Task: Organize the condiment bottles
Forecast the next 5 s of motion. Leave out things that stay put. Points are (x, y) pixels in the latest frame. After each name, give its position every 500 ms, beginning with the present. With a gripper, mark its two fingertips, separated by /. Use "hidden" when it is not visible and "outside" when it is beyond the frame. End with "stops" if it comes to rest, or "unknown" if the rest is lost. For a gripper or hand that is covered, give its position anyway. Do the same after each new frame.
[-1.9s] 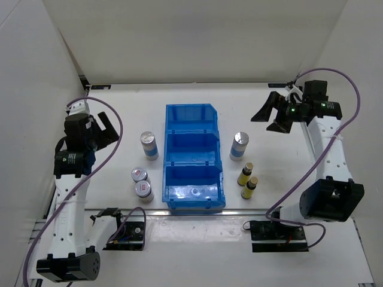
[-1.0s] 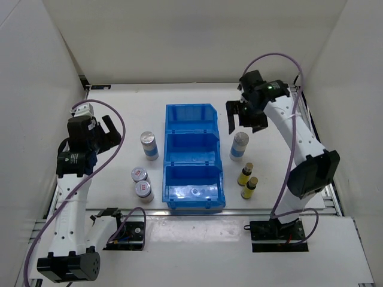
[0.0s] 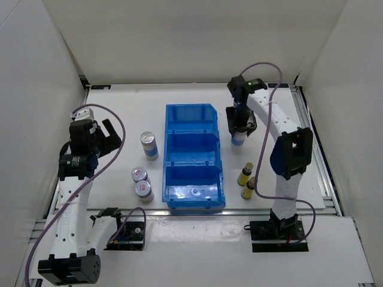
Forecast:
tall blue-label shaker: (240, 132) (227, 106) (205, 121) (203, 119) stops
tall blue-label shaker: (150, 146) (150, 146) (150, 146) (150, 146) (150, 146) (150, 146) (148, 146) (143, 104) (173, 98) (179, 113) (181, 118)
robot's left gripper: (98, 147)/(119, 138) (100, 150)/(120, 141) (103, 150)/(122, 141) (110, 144)/(129, 137) (130, 136)/(148, 134) (137, 136)/(154, 136) (142, 136)/(154, 136) (132, 97)/(146, 97) (169, 82)/(182, 84) (174, 101)/(187, 102) (176, 111)/(189, 111)
robot's right gripper: (234, 136)/(248, 135) (221, 108)/(234, 108) (201, 128)/(213, 126) (198, 116)/(217, 114) (216, 91)/(237, 90) (218, 103)/(240, 103) (224, 111)/(244, 111) (230, 114)/(251, 115) (236, 120)/(258, 122) (245, 122)/(267, 125) (246, 133)/(268, 136)

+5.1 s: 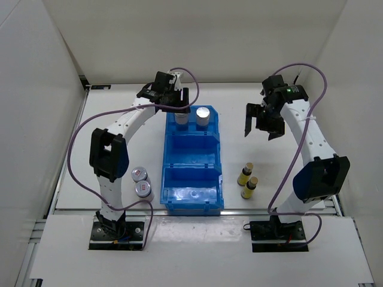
small yellow bottle: (245, 175) (245, 175) (245, 175) (245, 172) (238, 164) (218, 157) (206, 152) stops
small yellow bottle: (249, 188) (249, 188) (249, 188) (249, 188) (249, 188) (249, 188) (249, 188) (249, 188) (249, 188) (248, 187) (245, 164)
robot's left gripper: (177, 110)/(190, 111) (171, 104)/(189, 106) (134, 116)/(155, 119) (120, 127)/(142, 130) (119, 128)/(141, 130) (119, 129)/(142, 131) (119, 130)/(142, 132) (119, 132)/(142, 133) (122, 134)/(144, 136) (121, 137)/(143, 138) (120, 138)/(142, 139)
robot's right gripper: (246, 135)/(268, 138) (240, 147)/(262, 148) (238, 165)/(256, 164) (245, 172)/(252, 172) (239, 148)/(247, 147) (213, 146)/(220, 144) (200, 152)/(218, 146) (229, 142)/(252, 142) (239, 176)/(262, 179) (243, 188)/(254, 190) (244, 172)/(251, 174)

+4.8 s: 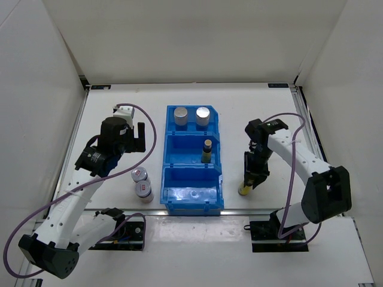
small yellow bottle: (247, 185) (241, 126) (208, 135) (188, 145) (192, 150) stops
short silver-lidded jar: (141, 178) (141, 178) (141, 178) (141, 178) (141, 178) (141, 178) (141, 178) (141, 178) (141, 178) (138, 153) (150, 144)
robot's left gripper: (120, 138)/(142, 139) (120, 138)/(142, 139) (120, 138)/(142, 140) (119, 139)/(141, 141) (119, 144)/(141, 145) (125, 156)/(146, 156) (133, 164)/(153, 164) (133, 170)/(153, 166) (133, 178)/(152, 172) (131, 170)/(146, 165) (140, 133)/(156, 130)
robot's right gripper: (245, 186)/(252, 187) (240, 128)/(247, 130) (200, 127)/(207, 125) (187, 145)/(194, 142) (191, 154)/(197, 151) (176, 137)/(195, 127) (191, 124)/(214, 113) (195, 129)/(216, 119) (202, 133)/(223, 123) (205, 138)/(226, 128) (209, 144)/(231, 136)

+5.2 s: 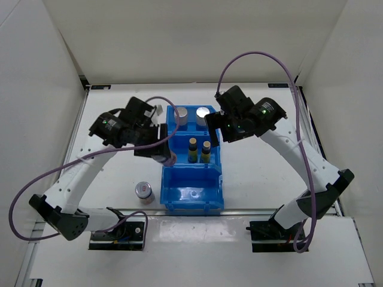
short silver-lidded jar: (166, 157) (177, 177) (178, 183) (178, 182) (178, 182) (178, 182) (178, 182) (178, 182) (178, 182) (179, 182) (183, 181)
short silver-lidded jar: (144, 192) (144, 192) (144, 192) (144, 192) (144, 192) (144, 192) (145, 183) (147, 155) (159, 137) hidden hidden
robot's left gripper: (154, 156)/(170, 156) (169, 173)/(185, 176) (169, 181)/(188, 182) (157, 160)/(178, 154) (133, 208)/(150, 194) (133, 203)/(150, 188) (136, 195)/(152, 181) (134, 184)/(146, 173) (170, 146)/(187, 143) (196, 167)/(213, 169) (194, 182)/(210, 185)
robot's right gripper: (213, 143)/(236, 136) (223, 142)/(247, 136) (228, 146)/(252, 140) (228, 147)/(252, 140) (228, 154)/(251, 145) (227, 155)/(249, 146) (227, 155)/(249, 146) (227, 155)/(249, 146) (230, 153)/(252, 145) (243, 142)/(269, 139) (245, 141)/(270, 138)

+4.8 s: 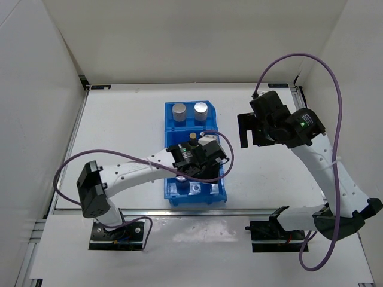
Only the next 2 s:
robot's left gripper: (198, 177)/(214, 179) (194, 181)/(209, 185) (197, 178)/(212, 181) (195, 174)/(215, 177) (183, 148)/(206, 150)

